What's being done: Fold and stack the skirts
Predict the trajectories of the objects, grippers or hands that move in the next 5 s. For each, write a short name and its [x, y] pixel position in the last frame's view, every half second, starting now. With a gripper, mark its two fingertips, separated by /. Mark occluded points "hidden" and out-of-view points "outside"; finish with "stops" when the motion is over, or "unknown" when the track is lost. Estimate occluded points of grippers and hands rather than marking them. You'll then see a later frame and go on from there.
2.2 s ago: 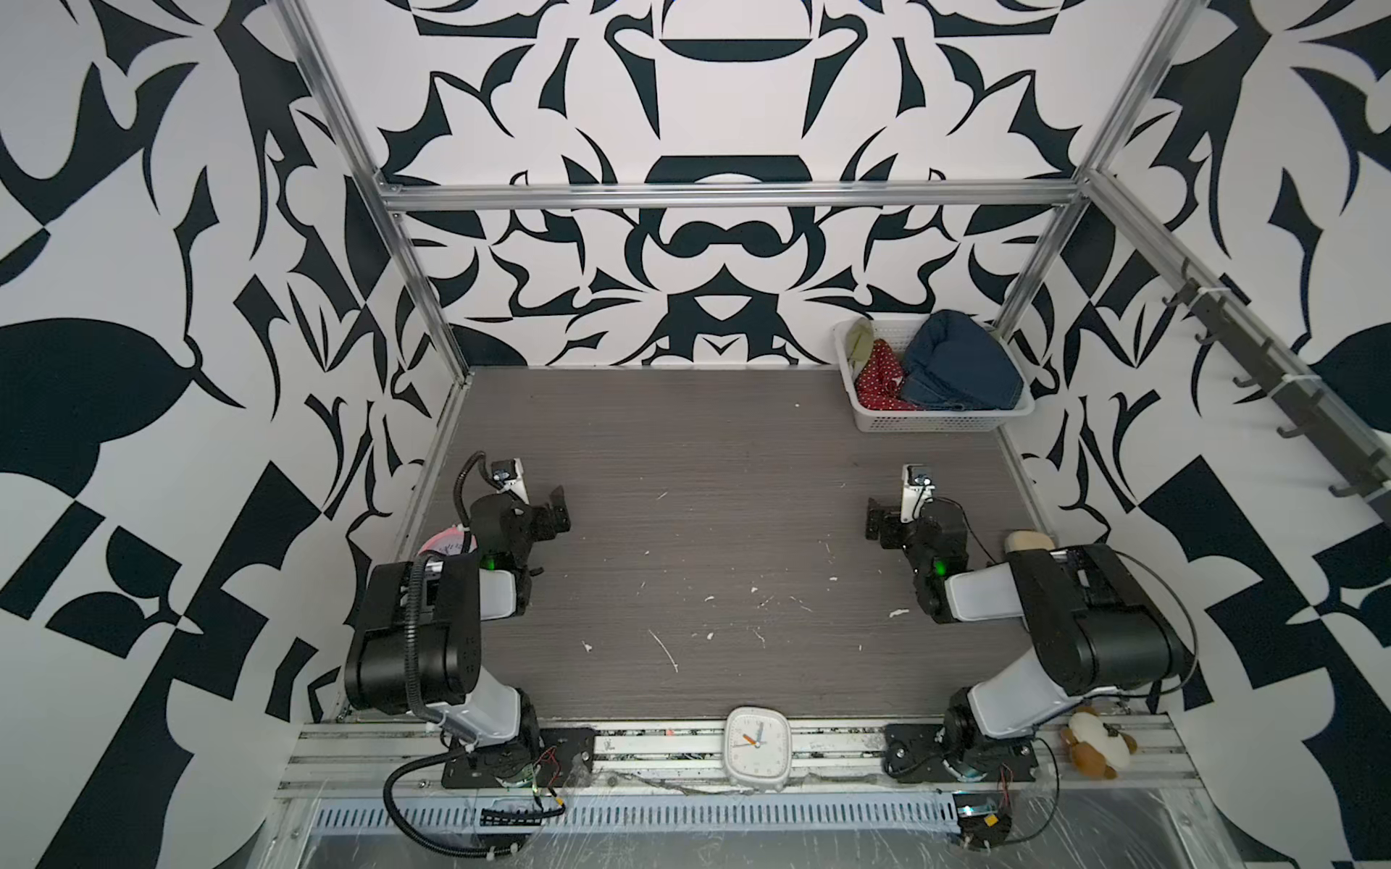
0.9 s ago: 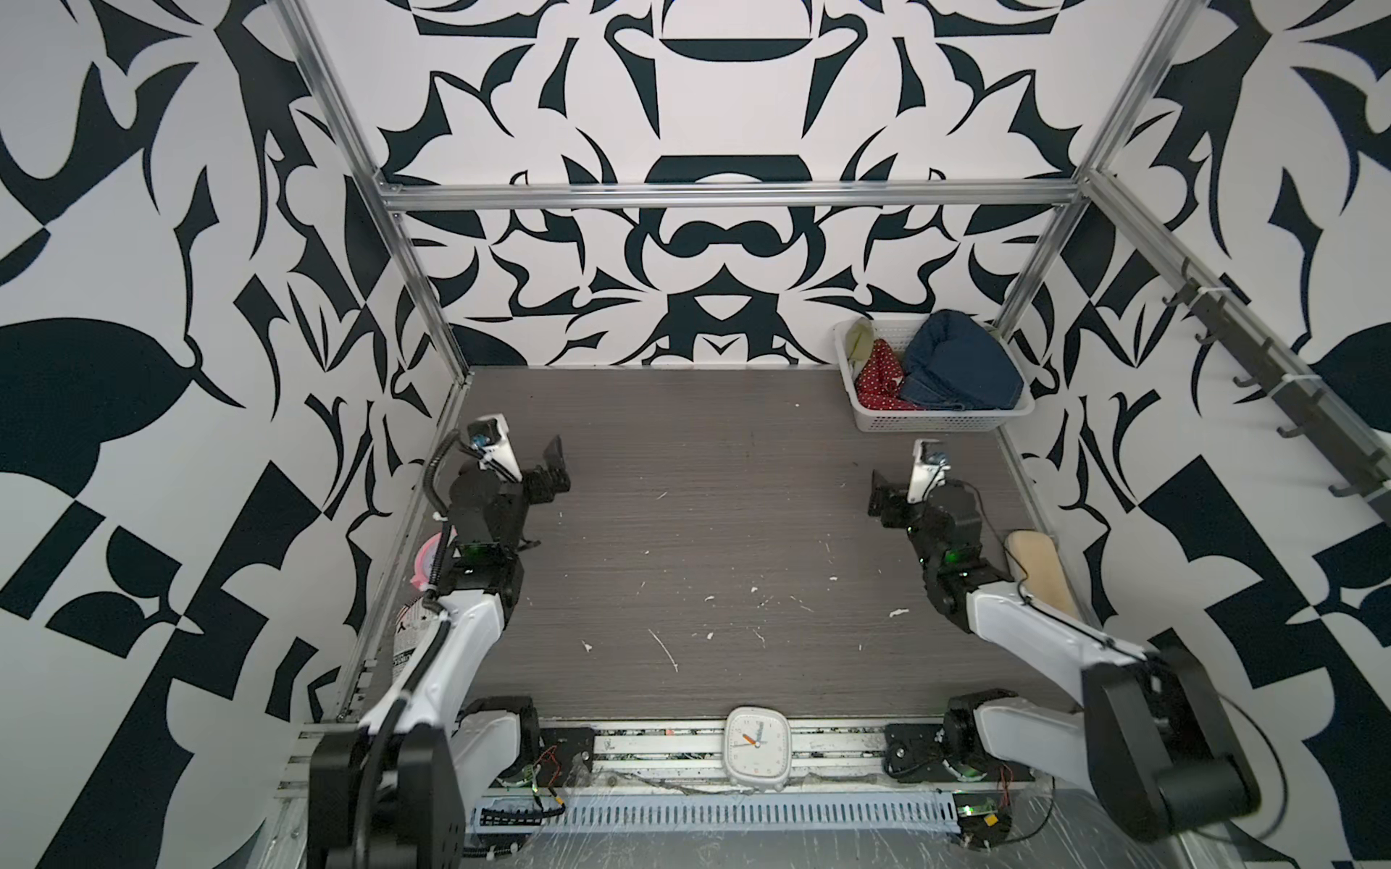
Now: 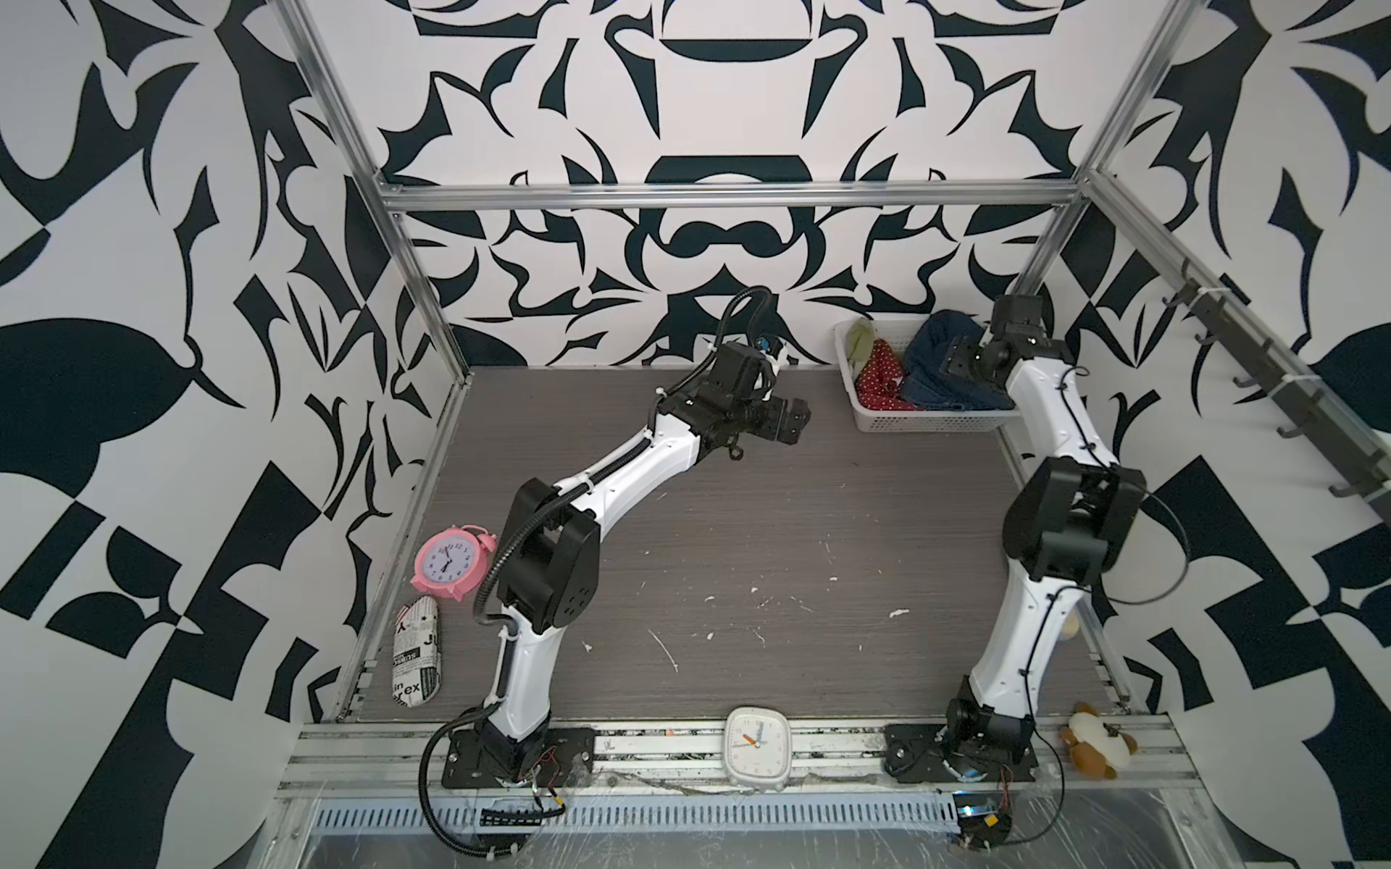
blue denim skirt: [959, 365] [956, 365] [954, 361] [932, 330] [787, 358] [742, 467] [755, 495] [756, 501] [759, 497] [772, 497] [780, 501]
left gripper: [809, 406]/[798, 439] [837, 400]/[824, 430] [830, 415]/[817, 445] [824, 387]/[806, 424] [772, 443]/[761, 471] [712, 505]/[703, 528] [717, 551]/[706, 575] [768, 574]/[753, 599] [768, 565]/[756, 589] [723, 535]/[714, 561] [708, 529]/[700, 557]
right gripper: [956, 352]/[952, 376] [935, 358]/[935, 380] [937, 341]/[937, 354] [939, 276]/[939, 291] [828, 313]/[828, 328] [796, 402]/[796, 418] [800, 448]/[800, 463] [806, 462]/[807, 479] [820, 462]/[821, 478] [838, 473]/[838, 488] [810, 565]/[826, 588]

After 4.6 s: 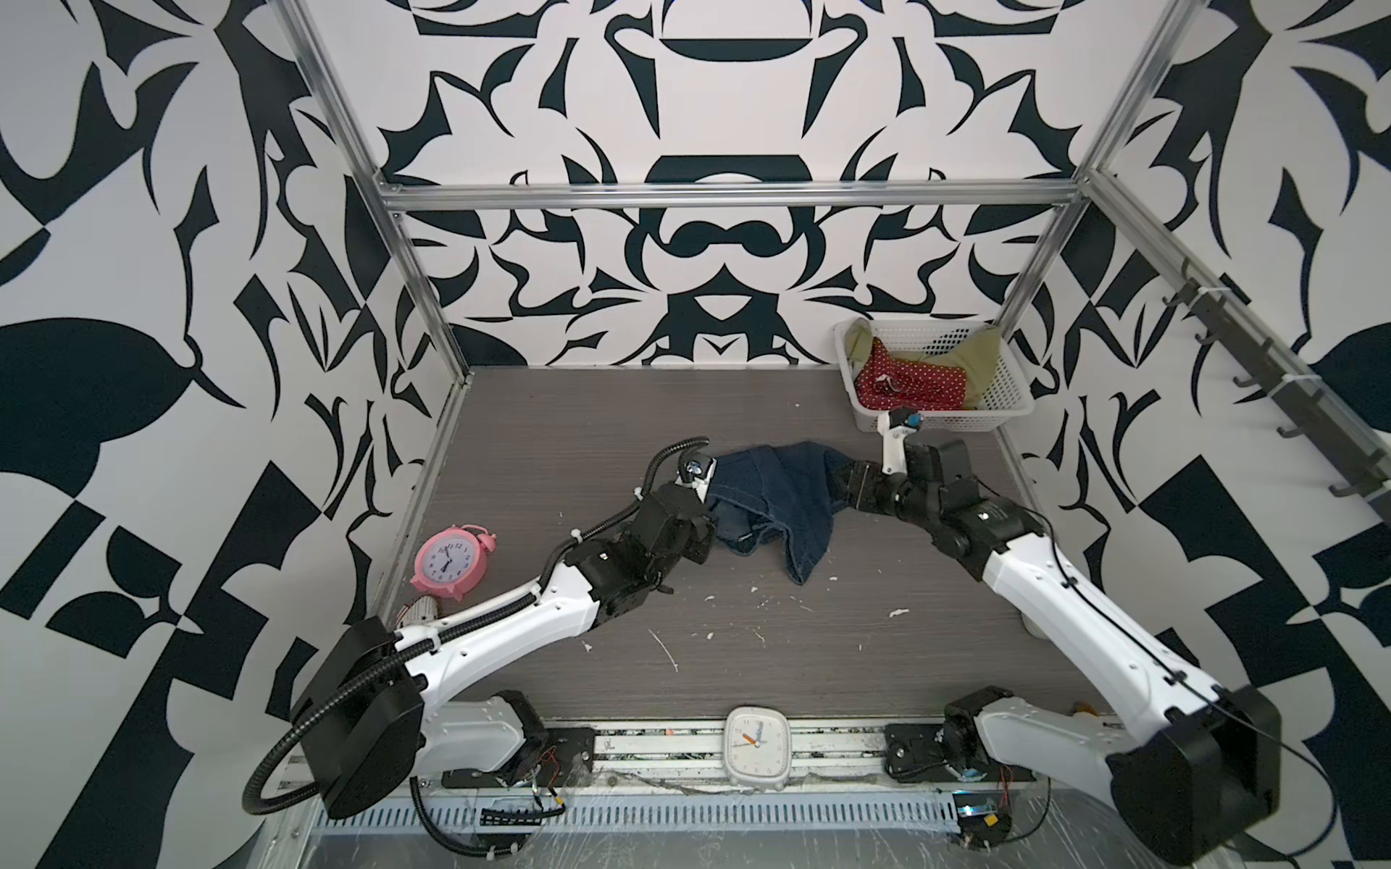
blue denim skirt: [774, 498] [781, 501] [782, 504] [775, 517] [767, 530] [782, 506] [722, 511] [689, 517] stops
left gripper: [713, 528]/[704, 554] [707, 530]/[698, 558] [702, 534]/[693, 563] [680, 513]/[674, 533] [659, 491]/[654, 503] [633, 454]/[631, 466] [580, 466]/[582, 487] [569, 474]/[572, 499] stops
right gripper: [841, 476]/[841, 491] [803, 587]/[822, 612] [791, 582]/[800, 606] [854, 523]/[860, 541] [918, 464]/[920, 476] [866, 356]/[866, 371] [745, 367]/[747, 391] [744, 426]/[744, 456] [755, 534]/[758, 563] [735, 628]/[748, 653] [731, 631]/[743, 656]

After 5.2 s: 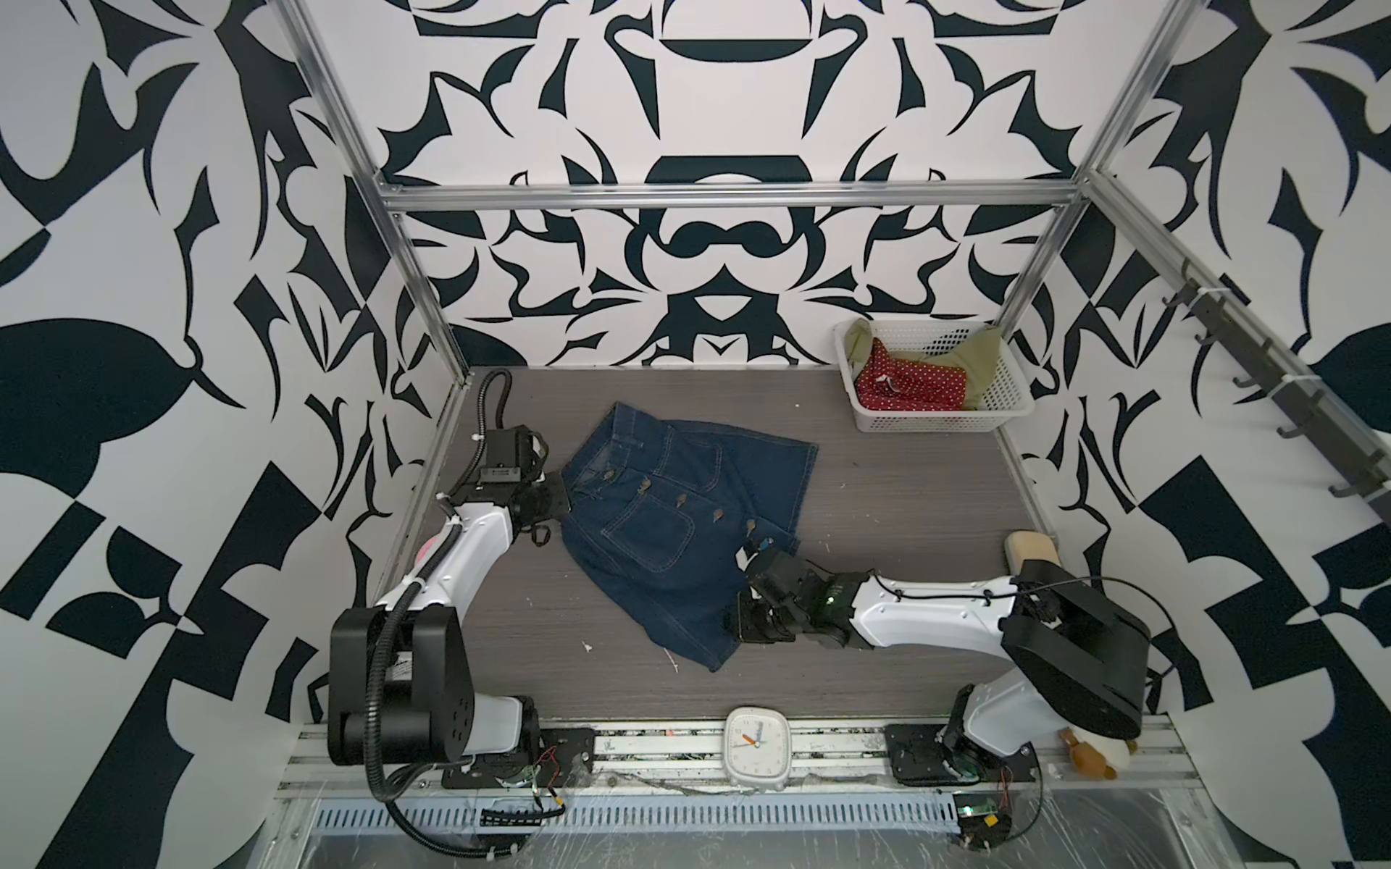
blue denim skirt: [682, 521] [682, 521] [678, 524] [679, 509] [693, 477] [703, 473] [721, 410] [731, 432] [738, 495] [739, 508] [739, 508]
left gripper: [565, 484]/[565, 506] [563, 487]/[563, 504] [565, 498]/[567, 511] [562, 490]/[563, 501] [557, 441]/[557, 454] [560, 398]/[558, 411] [582, 348]/[581, 361] [599, 444]/[599, 456] [588, 487]/[588, 524] [598, 512]/[599, 549] [615, 538]/[618, 568]
right gripper: [730, 615]/[739, 641] [754, 565]/[759, 589] [716, 631]/[724, 653] [740, 588]/[743, 604] [819, 495]/[819, 511] [847, 430]/[849, 445] [842, 334]/[843, 349] [840, 422]/[842, 437] [839, 519]/[848, 548] [843, 557]/[852, 587] [848, 582]/[854, 610]

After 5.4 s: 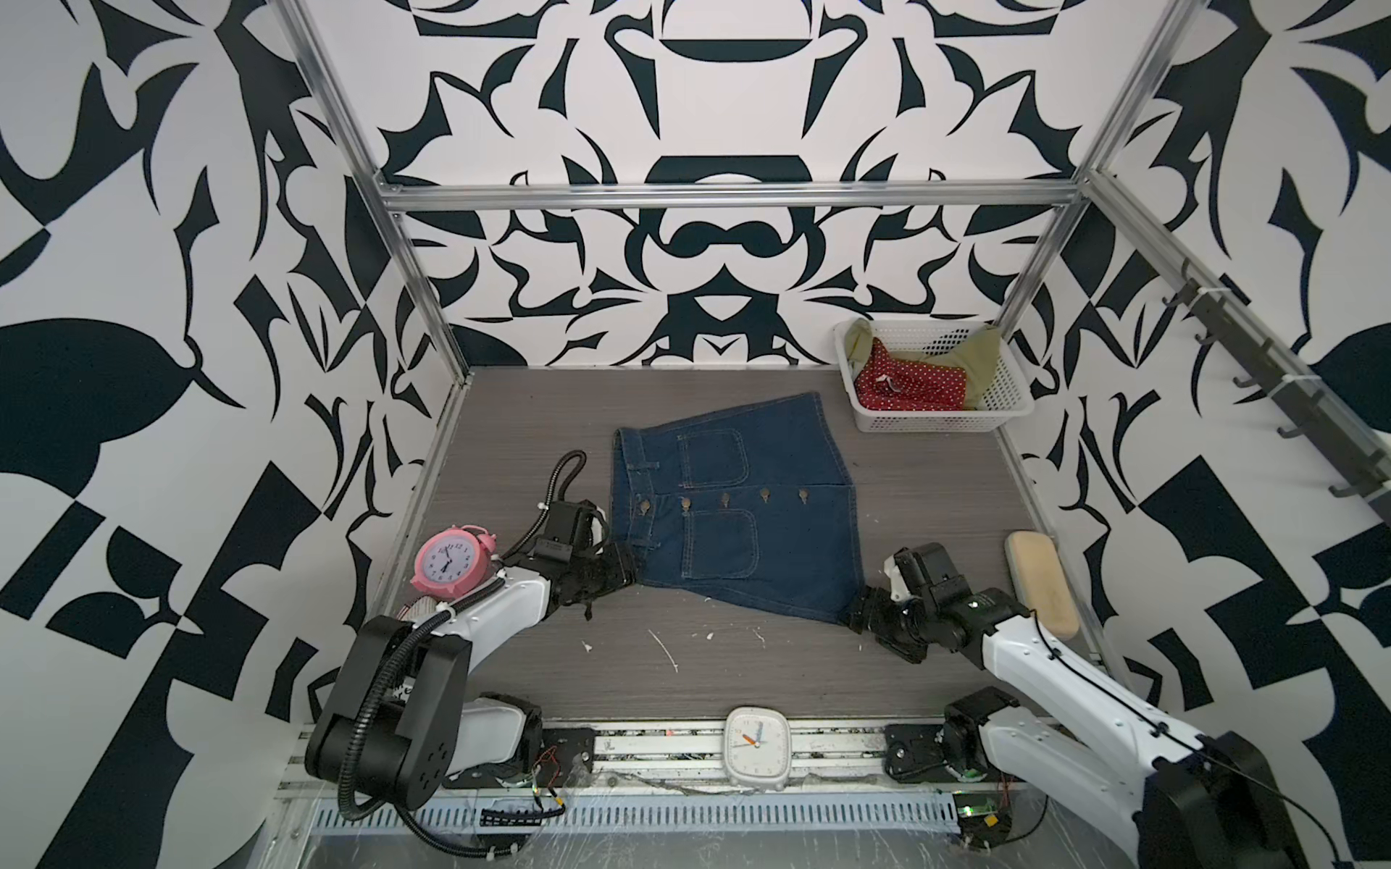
left gripper: [628, 558]/[632, 582] [622, 563]/[626, 580] [611, 554]/[613, 565] [605, 560]/[607, 570] [604, 526]/[606, 539] [612, 497]/[614, 510] [597, 455]/[603, 482] [614, 460]/[618, 482] [617, 515]/[619, 533] [599, 511]/[603, 539] [617, 500]/[619, 519]
right gripper: [852, 602]/[856, 628] [854, 603]/[857, 621] [864, 583]/[866, 595] [885, 566]/[887, 579] [877, 502]/[877, 515] [852, 459]/[852, 474] [836, 416]/[834, 441] [808, 413]/[814, 437] [825, 516]/[825, 538] [832, 522]/[832, 543] [837, 505]/[837, 523]

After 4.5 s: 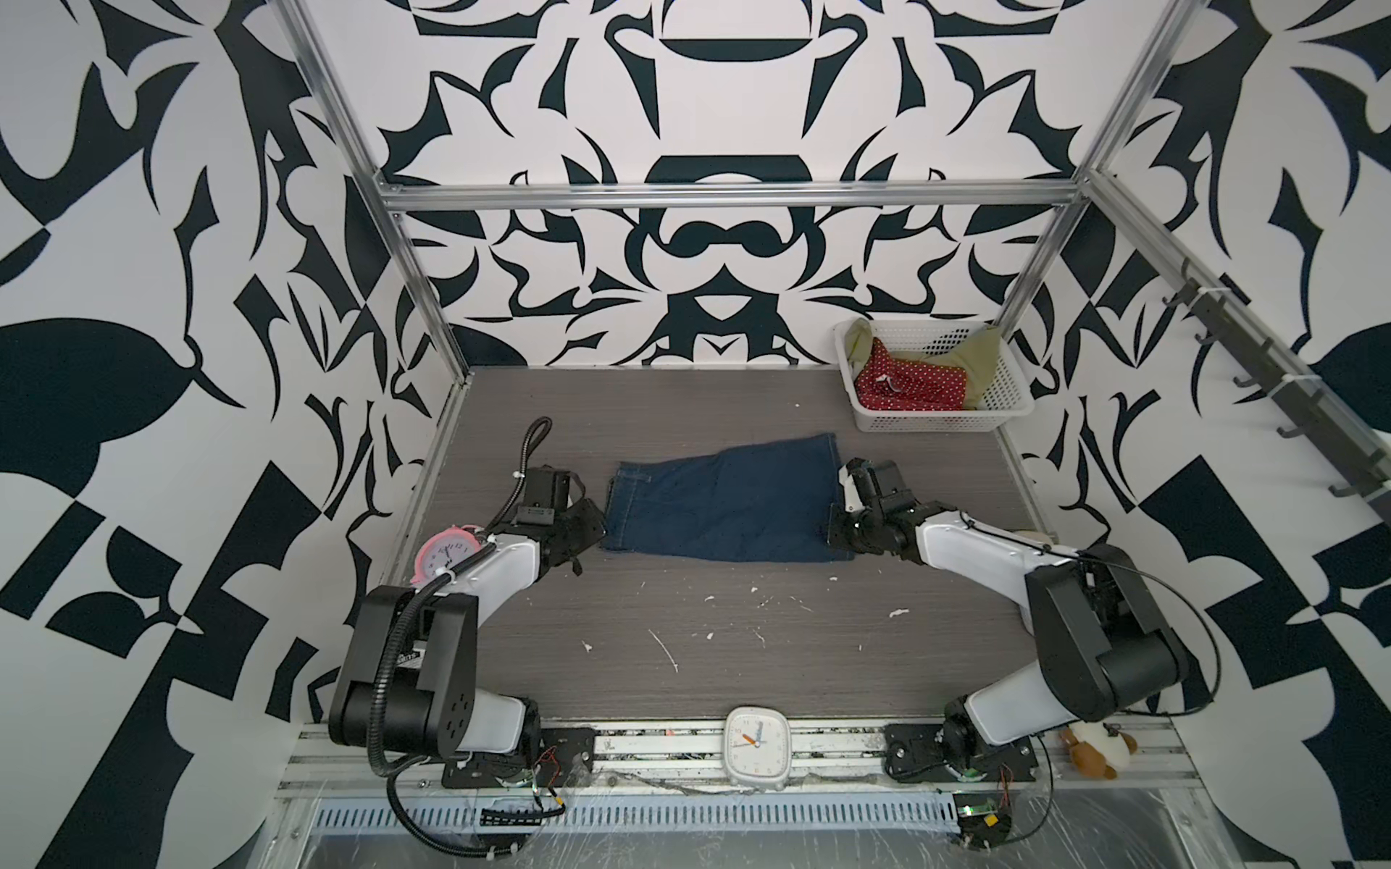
blue denim skirt: [733, 502] [733, 502] [734, 504] [702, 514] [662, 520] stops
left gripper: [598, 511]/[602, 539] [619, 499]/[620, 518] [622, 505]/[622, 518] [595, 504]/[597, 517] [612, 495]/[612, 508] [673, 499]/[668, 512] [688, 499]/[683, 513] [691, 504]/[687, 524] [693, 506]/[689, 531] [691, 498]/[689, 524] [615, 503]/[626, 531]
right gripper: [832, 521]/[832, 543] [837, 503]/[837, 522] [829, 507]/[831, 523] [794, 518]/[796, 533] [717, 530]/[721, 545] [701, 528]/[705, 544] [711, 528]/[717, 545] [722, 527]/[731, 545] [729, 523]/[739, 543] [724, 513]/[731, 533] [697, 524]/[704, 544]

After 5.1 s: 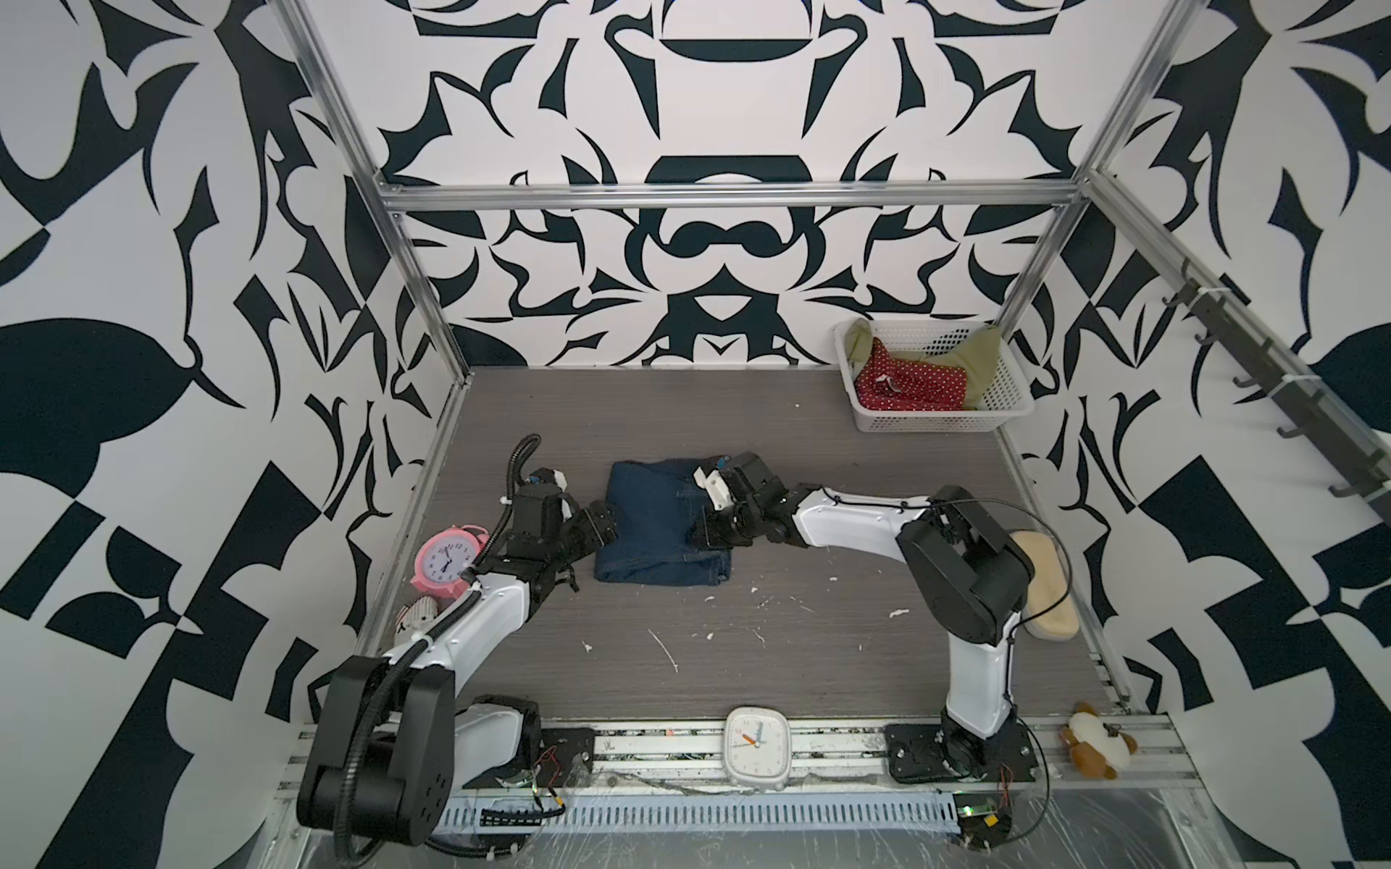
blue denim skirt: [665, 521] [665, 521] [665, 521] [654, 497] [610, 448] [560, 424] [527, 410] [513, 404] stops
left gripper: [604, 504]/[617, 532] [612, 502]/[622, 528] [617, 508]/[623, 528] [611, 487]/[612, 500] [584, 434]/[584, 447] [542, 411]/[542, 424] [507, 395]/[507, 410] [512, 364]/[512, 391] [614, 370]/[611, 407] [727, 410]/[720, 448] [791, 419]/[782, 456]
right gripper: [693, 526]/[700, 545] [691, 530]/[698, 547] [689, 530]/[697, 547] [689, 518]/[701, 537] [703, 506]/[720, 531] [718, 516]/[737, 544] [721, 518]/[738, 545] [720, 519]/[738, 545] [760, 478]/[772, 504] [828, 408]/[836, 435] [878, 365]/[882, 387]

